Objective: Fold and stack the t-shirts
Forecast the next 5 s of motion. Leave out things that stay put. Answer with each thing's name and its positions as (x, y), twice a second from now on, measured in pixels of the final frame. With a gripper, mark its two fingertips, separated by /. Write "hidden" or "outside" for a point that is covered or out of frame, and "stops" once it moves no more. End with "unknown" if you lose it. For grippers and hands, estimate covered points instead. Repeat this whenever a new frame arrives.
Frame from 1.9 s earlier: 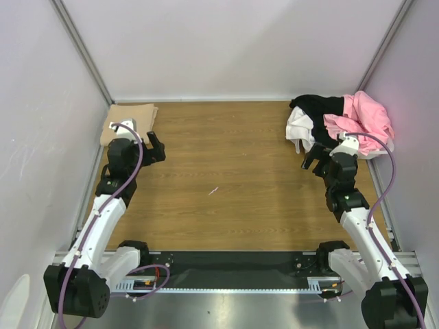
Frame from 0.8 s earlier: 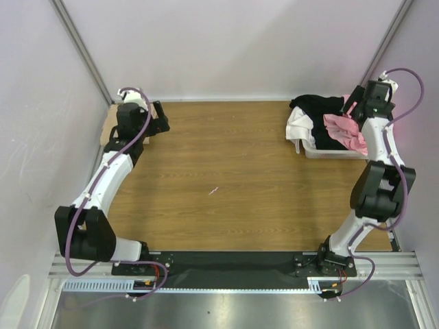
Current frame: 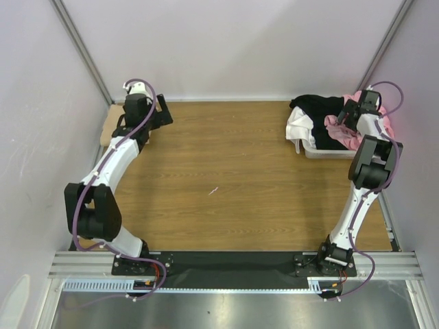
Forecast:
pink t-shirt: (362, 122) (362, 121) (359, 107) (305, 84) (231, 132) (225, 165) stops
robot's left gripper: (147, 121)/(169, 114) (149, 120)/(171, 113) (149, 117)/(171, 111) (149, 109)/(171, 104) (136, 103)/(161, 99) (134, 129)/(158, 122) (158, 141)/(181, 139) (180, 164)/(202, 166) (174, 180)/(196, 181) (171, 183)/(194, 184) (166, 178)/(189, 177)
robot's right gripper: (342, 123)/(359, 131) (351, 125)/(351, 125) (362, 71)/(362, 71) (303, 14)/(303, 14) (227, 75)/(227, 75) (195, 152)/(197, 150) (236, 128)/(255, 126) (266, 134)/(284, 136) (272, 134)/(283, 133) (276, 144)/(285, 143) (269, 126)/(269, 126)

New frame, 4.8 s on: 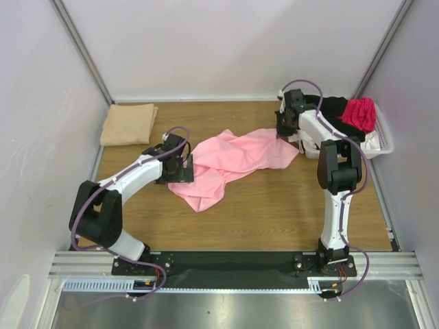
pink t-shirt: (228, 162) (228, 168) (231, 176) (236, 182) stops
robot's left gripper: (166, 183)/(188, 181) (168, 160)/(191, 158) (173, 154)/(195, 153) (173, 163)/(196, 162) (174, 167)/(196, 166) (175, 170)/(196, 169) (173, 171)/(195, 170) (172, 174)/(194, 173) (171, 174)/(193, 172) (174, 174)/(195, 171) (184, 167)/(184, 167)
robot's right gripper: (277, 137)/(277, 137) (260, 142)/(260, 142) (278, 199)/(278, 199) (285, 212)/(285, 212) (284, 196)/(294, 201) (276, 163)/(287, 167) (268, 169)/(273, 170) (248, 170)/(248, 170) (252, 170)/(257, 170) (266, 160)/(276, 163) (262, 156)/(272, 159)

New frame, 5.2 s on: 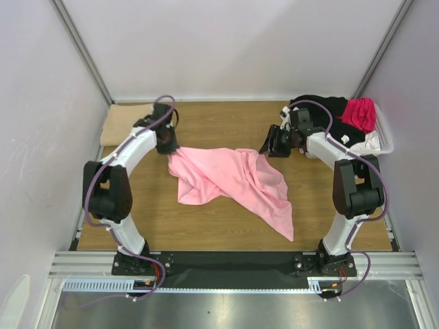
pink t-shirt: (233, 182) (203, 172) (202, 173) (202, 173) (201, 174) (200, 175) (199, 176) (198, 176) (197, 173) (189, 154) (182, 138)
robot's left gripper: (173, 153)/(173, 153) (146, 132)/(146, 132) (141, 153)/(141, 153) (135, 162)/(135, 162) (133, 162)/(133, 162) (129, 158)/(129, 158) (129, 152)/(129, 152) (130, 155)/(130, 155) (127, 154)/(127, 154) (114, 141)/(114, 141) (97, 119)/(97, 119)
robot's right gripper: (260, 152)/(269, 155) (255, 148)/(263, 150) (237, 141)/(248, 142) (231, 145)/(241, 147) (227, 148)/(235, 150) (229, 134)/(229, 134) (232, 143)/(243, 149) (224, 145)/(233, 152) (223, 134)/(223, 134) (227, 105)/(227, 105) (235, 90)/(235, 90)

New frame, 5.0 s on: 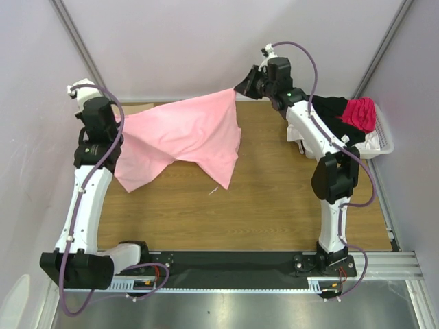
pink t-shirt: (181, 137) (178, 127) (199, 138) (208, 153) stops
robot's left gripper: (96, 118)/(96, 118) (90, 108)/(90, 108) (108, 126)/(108, 126) (137, 131)/(137, 131) (135, 125)/(154, 119) (137, 184)/(155, 170) (147, 189)/(160, 175) (150, 182)/(153, 178) (146, 172)/(146, 172) stops
robot's right gripper: (236, 89)/(236, 89) (245, 76)/(245, 76) (275, 95)/(275, 95) (269, 115)/(269, 115) (269, 108)/(280, 113) (255, 137)/(269, 141) (246, 171)/(261, 175) (250, 172)/(264, 176) (238, 186)/(253, 188) (233, 200)/(248, 200) (232, 198)/(241, 198)

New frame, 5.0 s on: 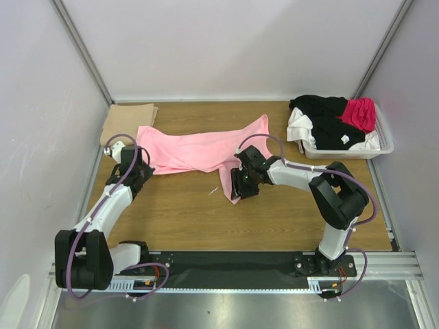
pink t-shirt: (210, 153) (209, 153) (201, 151) (202, 146) (206, 149) (213, 170) (217, 175) (217, 169) (217, 164) (217, 158) (219, 157)
robot's left gripper: (147, 171)/(147, 171) (145, 171)/(145, 171) (127, 147)/(127, 147) (90, 123)/(90, 123) (61, 118)/(61, 118) (119, 116)/(119, 116) (146, 125)/(146, 125) (155, 106)/(155, 106) (157, 108)/(157, 108) (149, 114)/(149, 114) (156, 115)/(156, 115)
robot's right gripper: (232, 198)/(241, 198) (235, 195)/(235, 195) (245, 141)/(245, 141) (300, 84)/(300, 84) (334, 74)/(334, 74) (309, 85)/(309, 85) (278, 111)/(278, 111) (270, 89)/(270, 89) (269, 93)/(269, 93) (275, 104)/(275, 104) (277, 98)/(277, 98)

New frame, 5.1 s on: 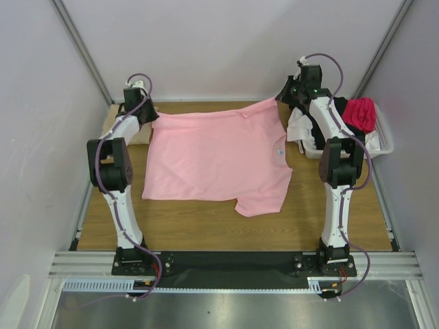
pink t-shirt: (219, 157) (219, 161) (219, 159) (218, 156) (218, 158) (218, 159) (223, 170) (225, 176) (227, 180) (228, 183) (225, 188)
robot's left gripper: (156, 115)/(156, 115) (158, 120)/(158, 120) (156, 120)/(156, 120) (150, 104)/(166, 100) (172, 124)/(189, 122) (173, 170)/(189, 166) (168, 186)/(185, 180) (168, 212)/(187, 208) (175, 173)/(193, 169) (175, 183)/(192, 180) (167, 200)/(184, 193)
robot's right gripper: (277, 99)/(277, 99) (277, 113)/(277, 113) (279, 111)/(279, 111) (269, 97)/(279, 103) (260, 115)/(277, 120) (257, 163)/(275, 166) (263, 181)/(282, 184) (273, 204)/(293, 210) (266, 156)/(285, 162) (267, 151)/(285, 158) (269, 157)/(288, 164)

